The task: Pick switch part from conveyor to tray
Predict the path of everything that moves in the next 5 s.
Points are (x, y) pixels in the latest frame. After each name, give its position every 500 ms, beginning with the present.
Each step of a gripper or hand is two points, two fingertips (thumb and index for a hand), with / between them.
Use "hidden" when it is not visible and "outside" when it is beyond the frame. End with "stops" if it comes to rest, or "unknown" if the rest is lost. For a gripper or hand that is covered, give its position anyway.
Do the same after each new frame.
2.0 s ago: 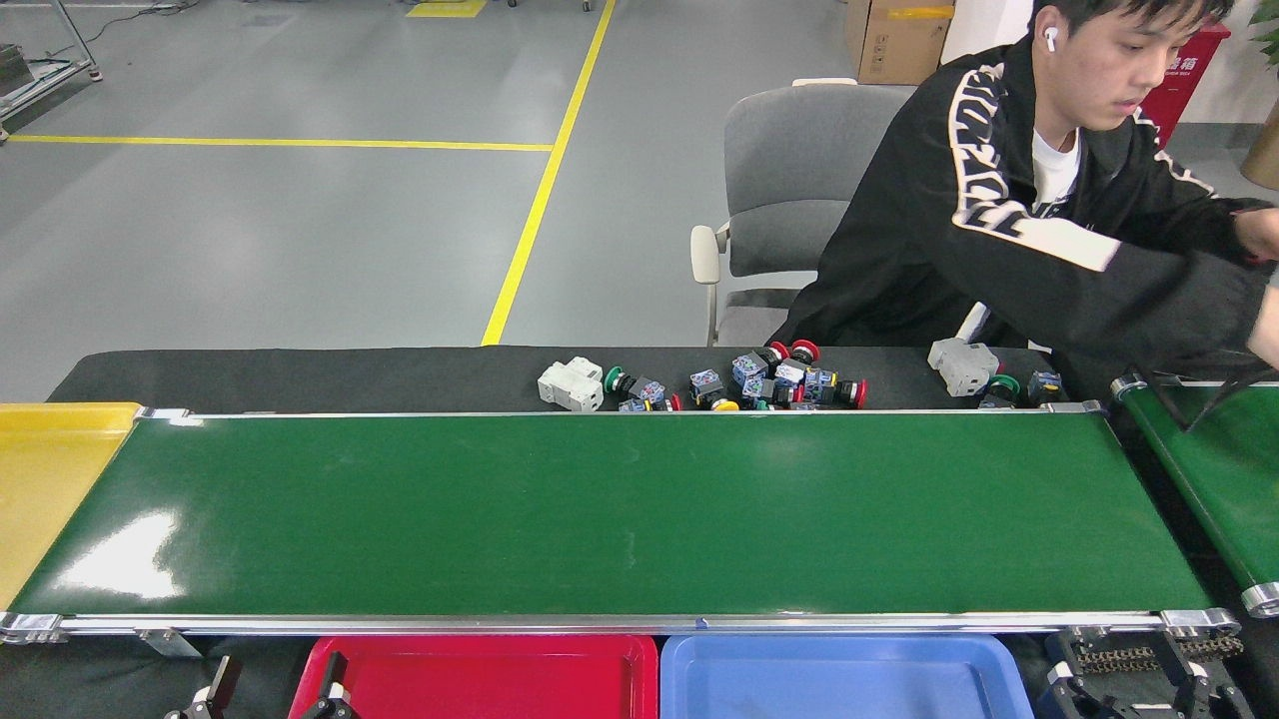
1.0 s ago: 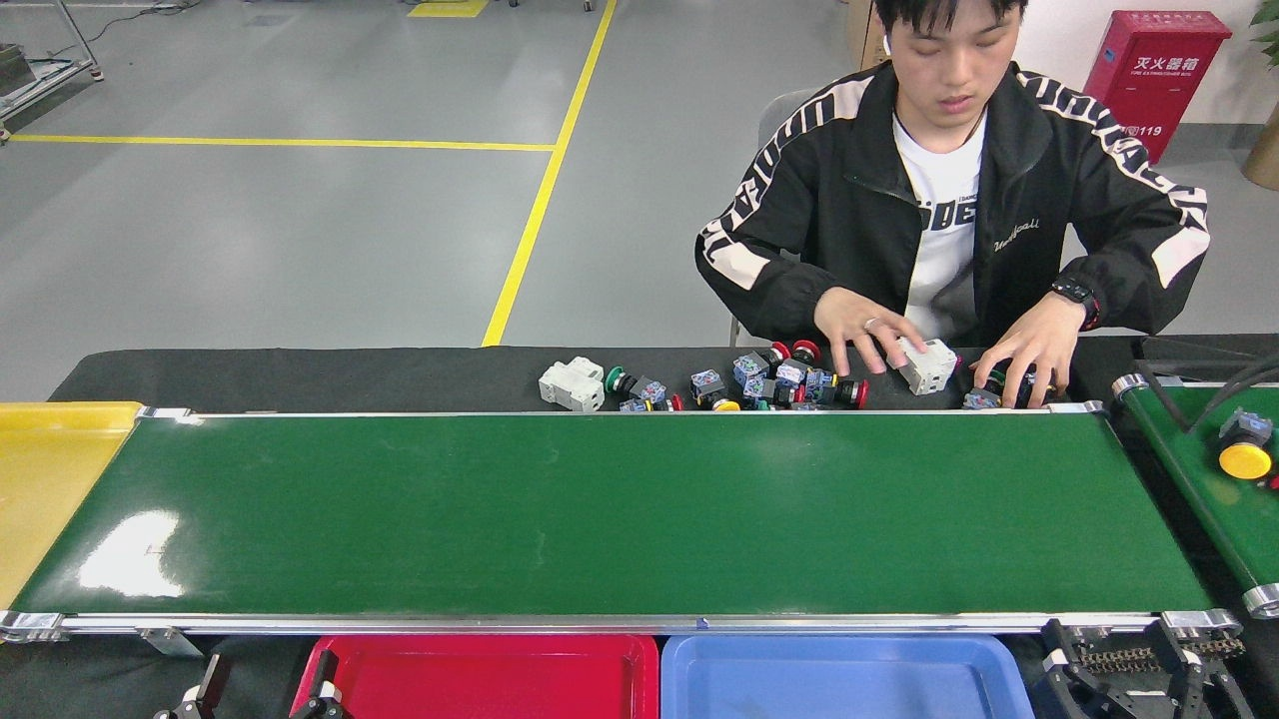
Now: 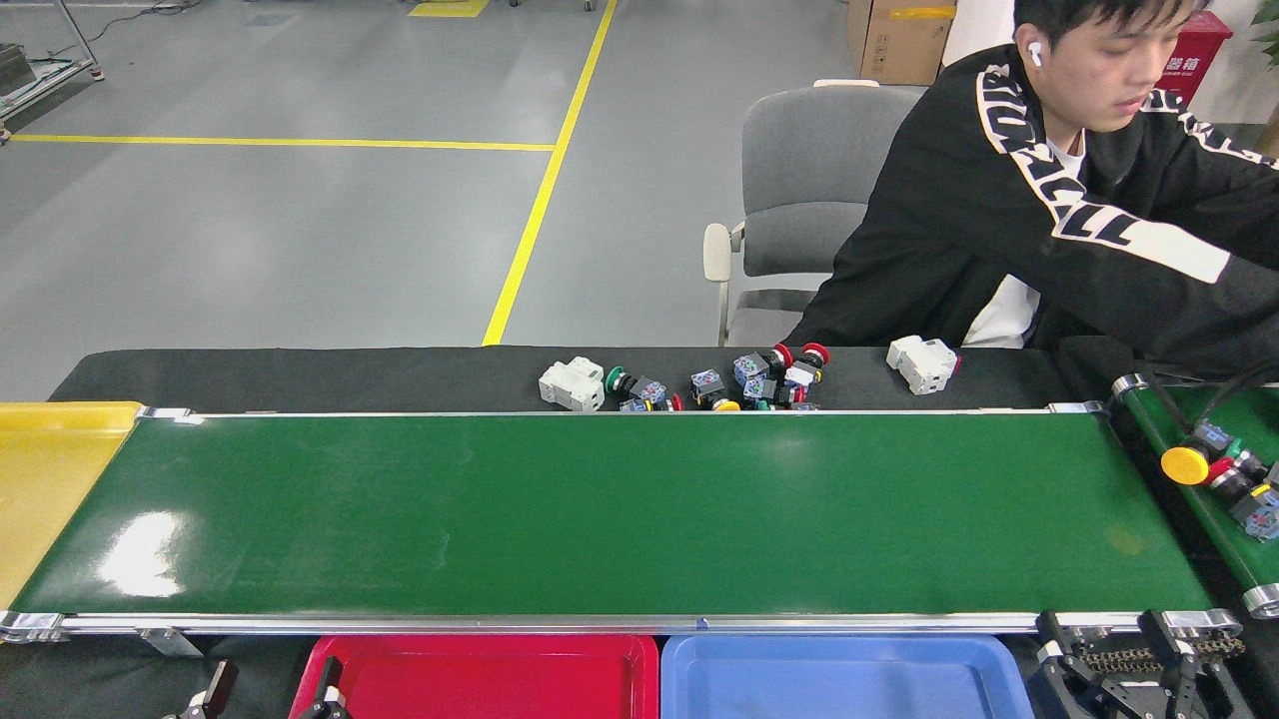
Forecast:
yellow push-button switch: (1195, 455) (1138, 459) (1088, 453) (1056, 457) (1013, 457) (970, 456) (924, 451) (882, 447) (840, 447) (803, 447) (756, 447)
red push-button switch: (1247, 499) (1156, 529) (1110, 530) (1070, 531) (1023, 528) (971, 519) (929, 512) (866, 512) (696, 567) (630, 643) (595, 680)
green push-button switch: (1263, 471) (1233, 482) (1161, 502) (1109, 520) (1056, 512) (990, 497) (938, 484) (884, 476) (839, 479) (800, 478) (751, 479)
green push-button switch: hidden (1272, 434) (1251, 446) (1241, 456) (1215, 461) (1134, 469) (1034, 487) (990, 487) (945, 487) (906, 487) (858, 487)
red push-button switch: hidden hidden hidden hidden hidden (1247, 475) (1216, 486) (1095, 507) (1047, 505) (1006, 505) (957, 504)
green push-button switch: (775, 395) (775, 395) (785, 394) (832, 386) (941, 385) (1193, 416) (1240, 428) (1220, 465) (1163, 479) (1111, 492) (1055, 494)
red push-button switch: hidden hidden hidden hidden hidden hidden (1265, 463) (1251, 433) (1234, 447) (1229, 461) (1193, 472)
red push-button switch: (805, 367) (805, 367) (814, 365) (847, 355) hidden hidden hidden hidden (1274, 434) (1266, 478) (1254, 501)
red push-button switch: (761, 365) (761, 366) (761, 367) hidden hidden hidden hidden hidden hidden (1243, 427) (1225, 430)
red push-button switch: (775, 391) (775, 391) (779, 391) hidden hidden hidden hidden hidden hidden (1275, 439) (1265, 436)
red push-button switch: (652, 405) (652, 405) (652, 405) (655, 405) (655, 405) (655, 405) (655, 405) (661, 405) (708, 398) (768, 385) (833, 374)
yellow push-button switch: (713, 393) (714, 393) (716, 393) (719, 393) (719, 393) (718, 393) (717, 393) (721, 394) (756, 395) (813, 393) (879, 393)
green push-button switch: (636, 385) (636, 385) (638, 385) (642, 385) (641, 385) (640, 385) (639, 385) (644, 385) (677, 382) hidden hidden
white circuit breaker: (921, 364) (921, 364) (923, 372) (946, 369) (1015, 350) hidden hidden hidden hidden hidden hidden
hand on the left: outside (1109, 272)/(1122, 302) (836, 334)/(825, 382) (879, 346)/(875, 388) (923, 355)/(939, 379) outside (1191, 302)/(1185, 322) (748, 322)/(711, 344) (748, 367)/(717, 390) (795, 362)/(781, 391) (851, 357)/(846, 386)
hand on the right: outside (1144, 282)/(1159, 308) (892, 345)/(871, 365) (917, 348)/(902, 375) (981, 330)/(973, 355) outside outside (1134, 287)/(1135, 305) (800, 363)/(774, 385) (829, 362)/(806, 378) (883, 364)/(861, 380)
robot's right gripper: (1146, 619)/(1052, 618) (1145, 607)/(1051, 607) (1171, 600)/(1076, 592) (1144, 570)/(1056, 560) (1100, 528)/(1017, 518) (1014, 529)/(937, 524) (956, 509)/(912, 509) (912, 495)/(880, 499) (679, 583)/(622, 633) (668, 572)/(595, 624) (1046, 550)/(954, 542)

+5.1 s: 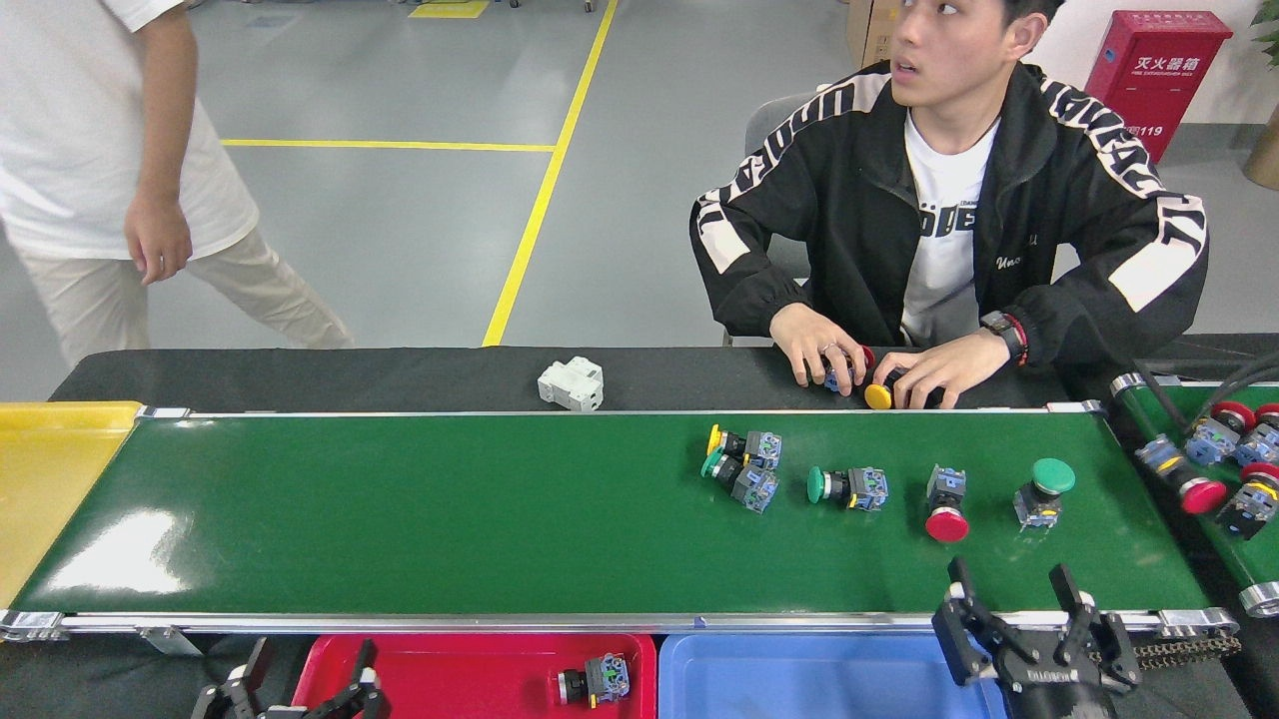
yellow push-button switch: (745, 447) (692, 445) (643, 445) (592, 447) (549, 446) (511, 450) (476, 451) (453, 448) (412, 447) (361, 451) (319, 453)
red push-button switch: (594, 681) (586, 679) (580, 677) (571, 677) (570, 677) (570, 677) (575, 679) (591, 677) (586, 675) (576, 675) (574, 664)
green push-button switch: (739, 479) (686, 477) (637, 477) (585, 476) (543, 475) (492, 543) (456, 691) (480, 691) (478, 691) stops
green push-button switch: (847, 487) (792, 484) (741, 481) (687, 482) (639, 486) (596, 488) (560, 491) (533, 488) (490, 487) (443, 487) (419, 482)
red push-button switch: (945, 503) (888, 499) (839, 493) (765, 518) (567, 691) hidden hidden hidden hidden hidden hidden
green push-button switch: (1043, 493) (986, 488) (933, 483) (875, 481) (825, 482) (784, 484) (748, 489) (717, 493) (672, 489) (615, 491) (571, 493)
red push-button switch: (1181, 473) (1090, 500) (1034, 495) (979, 491) (929, 492) (889, 496) (856, 503) (827, 509) (782, 495) (659, 604) (540, 703)
red push-button switch: (1251, 501) (1158, 499) (1095, 497) (1035, 493) (985, 494) (947, 498) (914, 505) (888, 509) (858, 497) (803, 497) (759, 497)
red push-button switch: (1219, 431) (1189, 437) (1140, 441) (1035, 423) (955, 422) (921, 424) (891, 429) (870, 437) (828, 433) (775, 433) (735, 433)
red push-button switch: (1261, 435) (1234, 439) (1204, 453) (1091, 457) (1021, 448) (985, 452) (954, 457) (932, 465) (882, 448) (831, 444) (789, 445)
red push-button switch: (847, 372) (883, 351) hidden (1256, 405) (1218, 404) (1194, 407) (1186, 419) (1191, 439) (1134, 443) (1069, 425) (1025, 425)
yellow push-button switch: (893, 393) (988, 333) hidden hidden (1269, 416) (1254, 425) (1246, 438) (1251, 474) (1223, 487) (1092, 514) (1043, 517)
green push-button switch: hidden (1051, 336) (1244, 355) hidden (1268, 379) (1245, 381) (1232, 391) (1243, 420) (1233, 425) (1175, 431) (1150, 437)
green push-button switch: hidden hidden hidden hidden hidden hidden hidden (1275, 439) (1263, 443) (1237, 458) (1218, 471)
white circuit breaker: hidden (1277, 425) (1248, 427) (1196, 422) (1168, 429) (1149, 448) (1082, 477) (1029, 506) (982, 501) (925, 499) (881, 499)
white circuit breaker: (570, 383) (564, 385) (554, 385) (543, 387) (540, 387) (610, 371) (1054, 258) hidden hidden (1277, 423) (1260, 429)
hand on the left: (863, 355)/(859, 383) (894, 335)/(897, 361) (1234, 365)/(1270, 375) outside (1056, 273)/(1075, 294) (640, 383)/(602, 385) (1060, 242)/(1080, 257) outside (1143, 344)/(1179, 354) (1014, 332)/(1031, 338) (1023, 332)/(1039, 337)
hand on the right: (897, 365)/(875, 382) (969, 307)/(955, 326) outside outside (1126, 262)/(1148, 269) (908, 253)/(890, 268) (1012, 289)/(1018, 309) (1067, 318)/(1090, 333) outside (1023, 320)/(1053, 328) (1058, 320)/(1090, 324)
robot's left gripper: (288, 630)/(382, 636) (471, 502)/(544, 541) (550, 474)/(618, 513) (549, 465)/(615, 502) (553, 458)/(568, 464) (484, 540)/(507, 552) (386, 638)/(467, 684) (241, 651)/(336, 652) (382, 534)/(466, 549) (402, 483)/(479, 495) (413, 463)/(444, 467)
robot's right gripper: (1055, 587)/(961, 582) (956, 517)/(874, 512) (839, 479)/(825, 479) (774, 514)/(760, 518) (606, 645)/(543, 713) (816, 531)/(743, 547) (959, 588)/(879, 586) (848, 517)/(772, 513) (784, 500)/(776, 501) (676, 600)/(648, 619) (625, 634)/(561, 700)

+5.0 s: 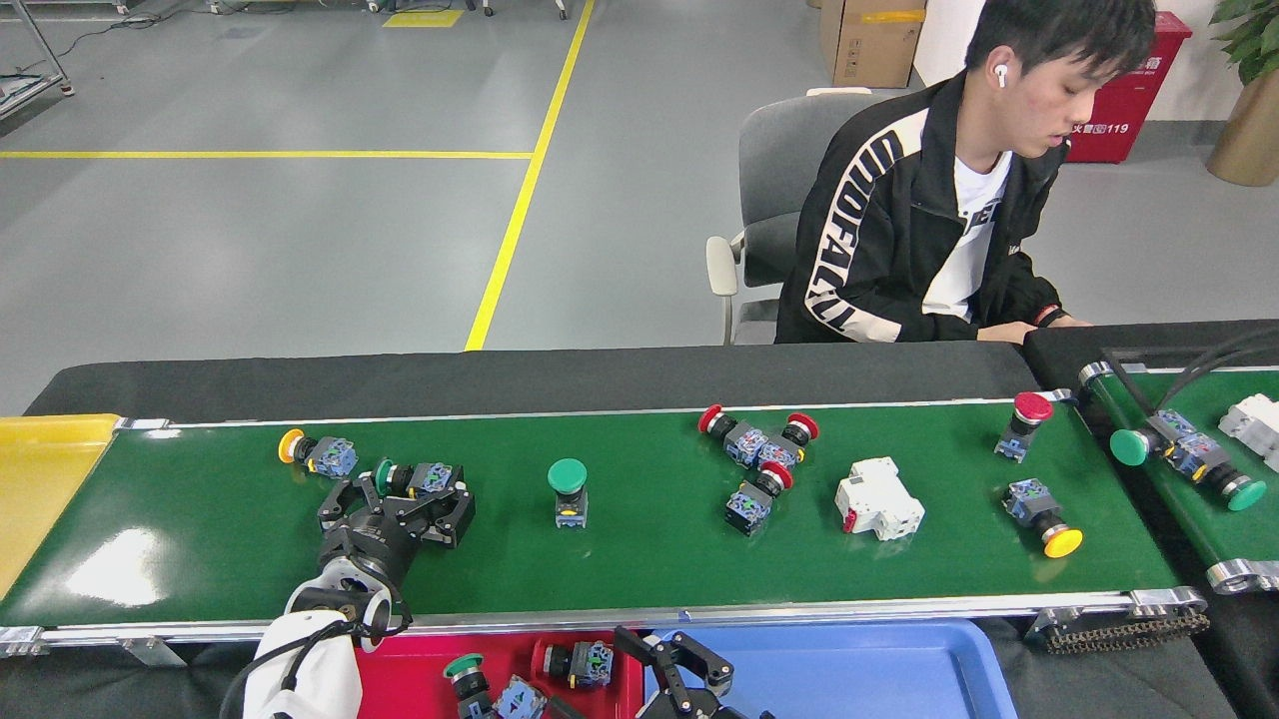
yellow push-button switch: (318, 453) (268, 459) (238, 454) (217, 445) (179, 445) (125, 454) (78, 462) (45, 480) (53, 475) stops
green push-button switch: (418, 481) (363, 563) (397, 700) (424, 691) (422, 692) (413, 695) (413, 697) (422, 697) stops
green push-button switch: (570, 493) (516, 499) (480, 497) (450, 493) (406, 495) (355, 500) (335, 523) (349, 635) (354, 687) stops
red push-button switch: (757, 497) (708, 501) (674, 503) (642, 502) (600, 504) (547, 506) (501, 507) (464, 507) (424, 506) (384, 507) (343, 505)
red push-button switch: (733, 433) (686, 437) (656, 439) (629, 437) (591, 438) (539, 440) (496, 441) (463, 439) (427, 439) (389, 439) (351, 438)
red push-button switch: (787, 445) (744, 447) (710, 447) (682, 449) (643, 450) (593, 451) (550, 452) (517, 453) (481, 452) (442, 453) (403, 452)
red push-button switch: (1023, 425) (978, 427) (948, 433) (920, 439) (880, 439) (827, 437) (784, 438) (750, 440) (712, 441) (671, 439) (629, 439)
yellow push-button switch: (1041, 517) (994, 519) (960, 525) (928, 532) (886, 532) (830, 530) (783, 532) (746, 534) (704, 535) (660, 534) (614, 532)
green push-button switch: (1149, 437) (1102, 456) (1076, 481) (1050, 490) (1010, 490) (956, 484) (911, 486) (876, 490) (836, 491) (794, 491) (749, 489)
green push-button switch: (1217, 471) (1145, 519) (1112, 531) (1083, 541) (1039, 540) (982, 535) (935, 536) (897, 541) (855, 542) (810, 542) (764, 539)
white circuit breaker: (879, 499) (830, 501) (794, 505) (763, 497) (770, 537) (881, 682) (913, 694) (931, 706) stops
white circuit breaker: (1259, 429) (1230, 431) (1213, 445) (1216, 465) (1176, 471) (1042, 479) (998, 480) (964, 484) (925, 487) (882, 487) (838, 485)
robot's left gripper: (414, 463)/(441, 466) (376, 546)/(395, 552) (346, 631)/(425, 673) (183, 678)/(284, 669) (291, 565)/(380, 566) (314, 498)/(368, 498) (346, 510)/(351, 510) (333, 645)/(403, 676) (283, 644)/(370, 671) (154, 685)/(256, 678) (269, 523)/(349, 527)
robot's right gripper: (628, 631)/(564, 697) (910, 598)/(835, 606) (873, 535)/(796, 540) (792, 514)/(786, 515) (773, 571)/(765, 575) (930, 712)/outside (993, 714)/outside (962, 618)/(899, 645) (1008, 600)/(924, 602) (918, 566)/(838, 575) (762, 527)/(746, 531)

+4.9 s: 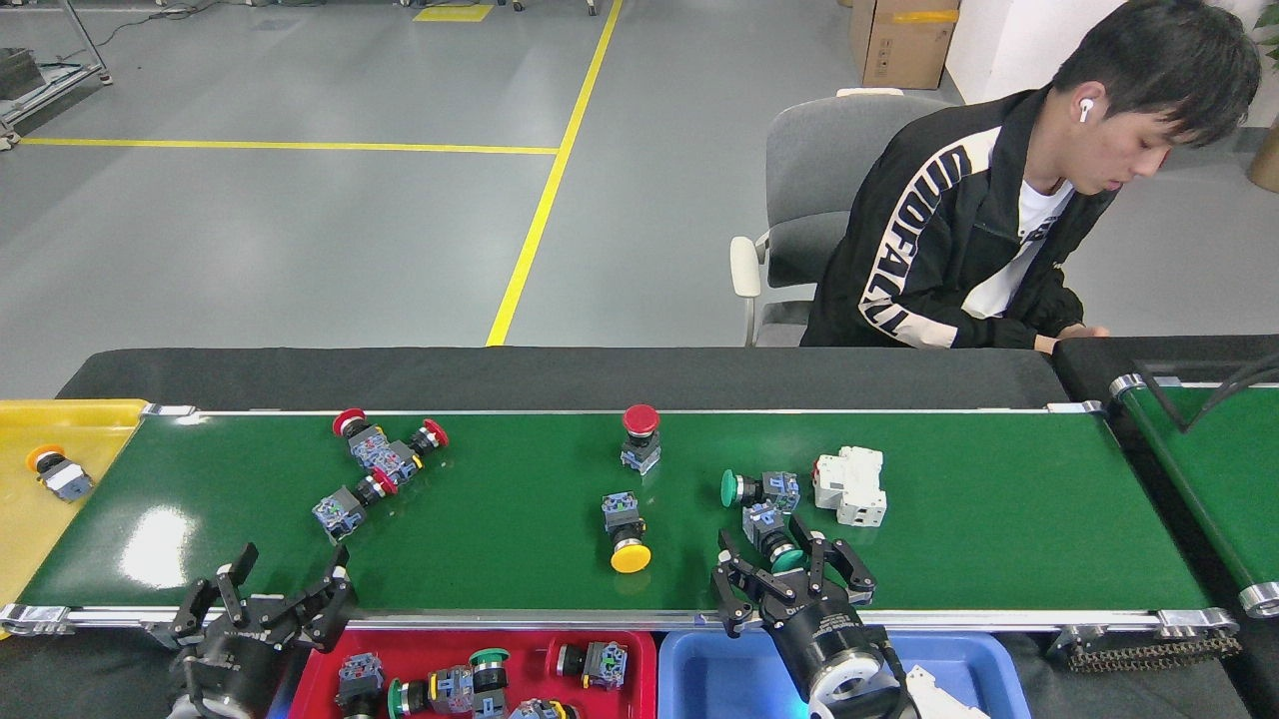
yellow push-button switch: (60, 473) (48, 479) (58, 473) (64, 472) (60, 473) (54, 476) (46, 481) (34, 483) stops
red push-button switch: (354, 505) (306, 506) (305, 534) (425, 709) (446, 707) stops
red push-button switch: (362, 437) (313, 439) (280, 439) (242, 439) (202, 438) (159, 442) (117, 445) (73, 470) stops
red push-button switch: (414, 451) (365, 453) (336, 447) (296, 447) (254, 447) (213, 449) (167, 451) (127, 453) (93, 457) stops
red push-button switch: (639, 439) (590, 439) (553, 439) (512, 439) (470, 439) (427, 442) (381, 443) (341, 445) (303, 444) (263, 443) (221, 444)
yellow push-button switch: (626, 531) (572, 533) (531, 531) (486, 533) (440, 535) (393, 534) (343, 513) (310, 517) (391, 691) (400, 717) (399, 717)
green push-button switch: (759, 489) (708, 487) (669, 489) (626, 491) (582, 491) (536, 493) (487, 493) (445, 495) (407, 494) (364, 493) (321, 494)
green push-button switch: (773, 537) (722, 548) (559, 694) (556, 711) stops
white circuit breaker: (849, 485) (796, 483) (759, 485) (718, 485) (674, 487) (629, 487) (581, 487) (539, 487) (501, 487) (458, 487) (414, 488)
robot's left gripper: (259, 541)/(342, 545) (306, 496)/(330, 498) (314, 534)/(320, 535) (362, 661)/(437, 709) (192, 690)/(289, 686) (309, 577)/(395, 588) (325, 492)/(375, 497) (321, 506)/(327, 506) (326, 692)/outside (189, 668)/(287, 673) (230, 541)/(319, 541)
robot's right gripper: (769, 522)/(744, 528) (720, 547)/(706, 553) (612, 634)/(542, 691) (942, 514)/(860, 515) (1093, 577)/(1001, 572) (1076, 581)/(985, 579) (1054, 581)/(964, 581) (1046, 581)/(957, 582) (1042, 581)/(954, 582) stops

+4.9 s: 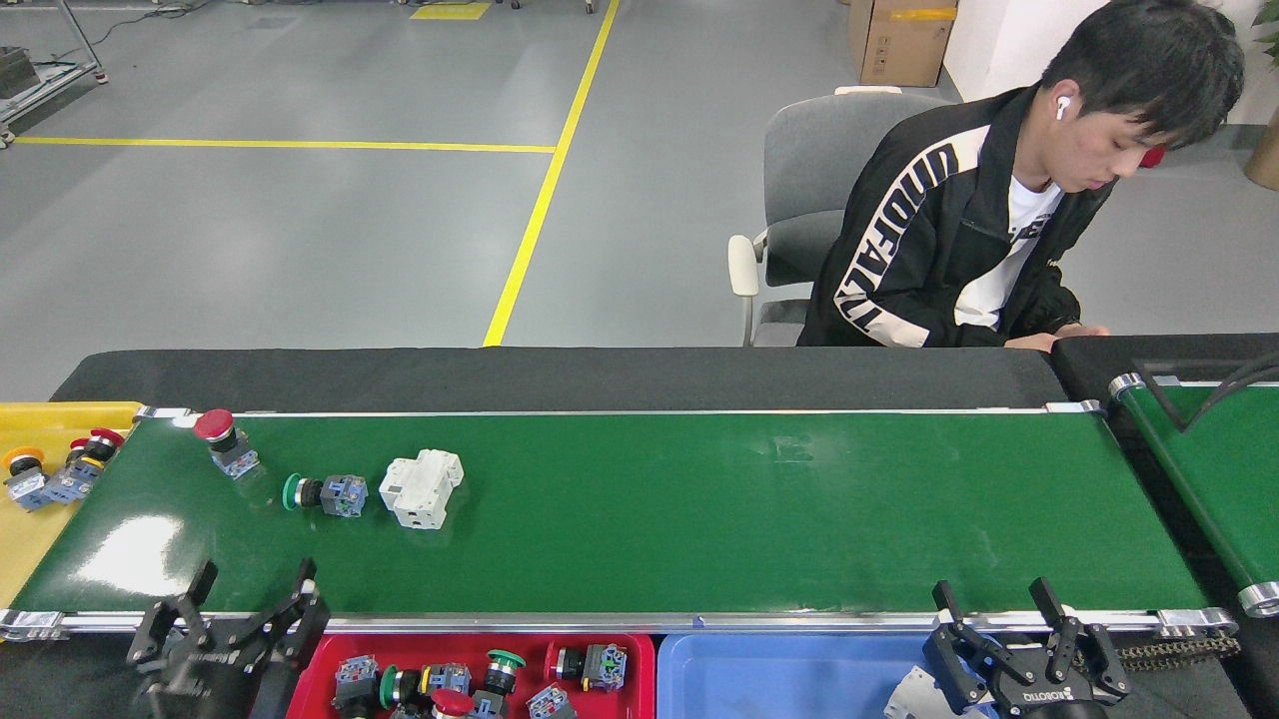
red push-button switch: (588, 665) (584, 665) (580, 663) (586, 665) (590, 666) (566, 672) (509, 689) (486, 696) (526, 683) (554, 675) (553, 675)
green push-button switch: (496, 685) (490, 687) (488, 685) (494, 685) (500, 686) (473, 696) (419, 710) (399, 715) (437, 707) (460, 701) (461, 701)
green push-button switch: (424, 683) (420, 685) (416, 685) (422, 682) (429, 676) (403, 691) hidden hidden (362, 714) (388, 701) (387, 700)
green push-button switch: (356, 689) (352, 691) (348, 691) (353, 689) (350, 689) (318, 705) hidden hidden hidden (302, 713) (303, 712)
red push-button switch: (88, 461) (80, 465) (76, 467) (79, 466) (71, 479) (26, 511) hidden hidden hidden hidden hidden
red push-button switch: (226, 443) (184, 445) (137, 449) (105, 443) (82, 449) (30, 486) hidden hidden hidden (4, 507) (5, 510)
green push-button switch: (326, 493) (292, 495) (266, 482) (327, 631) (361, 698) hidden hidden hidden hidden hidden hidden
green push-button switch: (552, 711) (548, 711) (544, 711) (550, 711) (554, 711) (528, 715) hidden hidden hidden hidden (515, 717)
white circuit breaker: (931, 703) (927, 701) (923, 699) (930, 702) (934, 706) (911, 697) (850, 676) (824, 666) (869, 682) (897, 689) (897, 689)
white circuit breaker: (420, 487) (378, 489) (343, 483) (337, 482) (306, 481) (224, 503) (80, 565) (8, 579) (124, 578) (523, 668) (794, 713)
hand on the left: (1029, 342)/(1051, 347) (1022, 338)/(1044, 344) (1006, 341)/(1026, 344) outside outside outside outside outside outside outside outside
hand on the right: (1069, 328)/(1109, 334) (1060, 326)/(1098, 330) (1051, 324)/(1084, 330) (1054, 330)/(1051, 346) outside outside outside outside outside outside outside
robot's left gripper: (221, 561)/(312, 560) (238, 493)/(320, 493) (279, 478)/(283, 478) (333, 613)/(351, 621) (281, 650)/(364, 688) (150, 625)/(247, 614) outside/(97, 616) outside (121, 564)/(131, 564) (566, 660)/(576, 674) (759, 685)/outside
robot's right gripper: (1035, 586)/(947, 588) (1038, 587)/(950, 588) (1037, 587)/(949, 589) (1036, 591)/(948, 593) (1044, 603)/(955, 603) (1063, 605)/(973, 602) (998, 572)/(918, 583) (979, 571)/(902, 588) (1026, 580)/(946, 590) (1042, 581)/(960, 589) (1033, 572)/(952, 578)

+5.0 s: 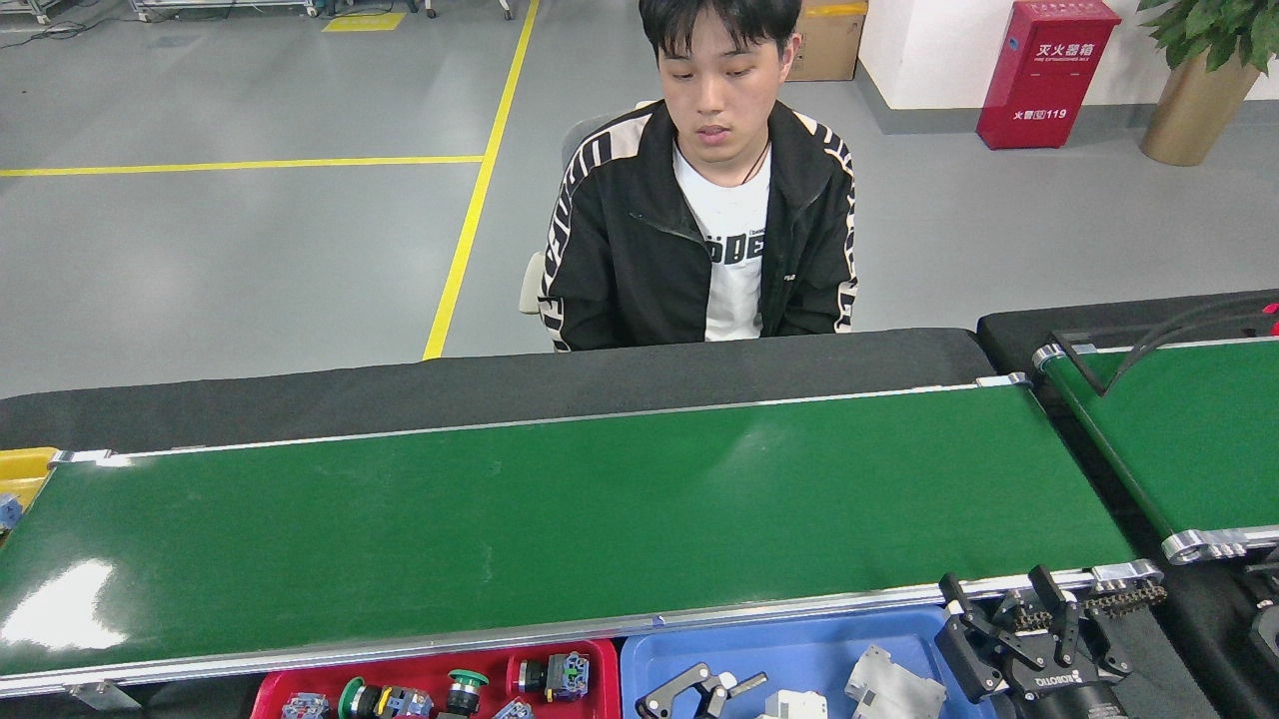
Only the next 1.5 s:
red push-button switch: (552, 675) (577, 669) (630, 661) (621, 663)
green push-button switch: (460, 701) (485, 691) (536, 675) (530, 677)
green push-button switch: (386, 701) (415, 680) (478, 656) (470, 657)
green push-button switch: (302, 713) (331, 696) (390, 662) (382, 665)
red push-button switch: hidden (13, 505) (115, 435) (102, 441)
red push-button switch: hidden (27, 513) (137, 449) (124, 455)
red push-button switch: (4, 511) (35, 476) (145, 417) (132, 423)
green push-button switch: (514, 717) (541, 715) (594, 705) (586, 705)
white circuit breaker: (895, 689) (922, 698) (958, 717) (955, 715)
white circuit breaker: (793, 713) (815, 711) (858, 717) (847, 717)
hand on the left: outside outside (560, 248)/(558, 284) (126, 441)/(36, 423)
robot's left gripper: (763, 688)/outside (395, 560)/(472, 608) (358, 604)/(448, 620) (364, 595)/(456, 604)
robot's right gripper: (1034, 572)/(952, 579) (997, 550)/(912, 556) (1081, 581)/(993, 577) (1119, 615)/(1025, 609)

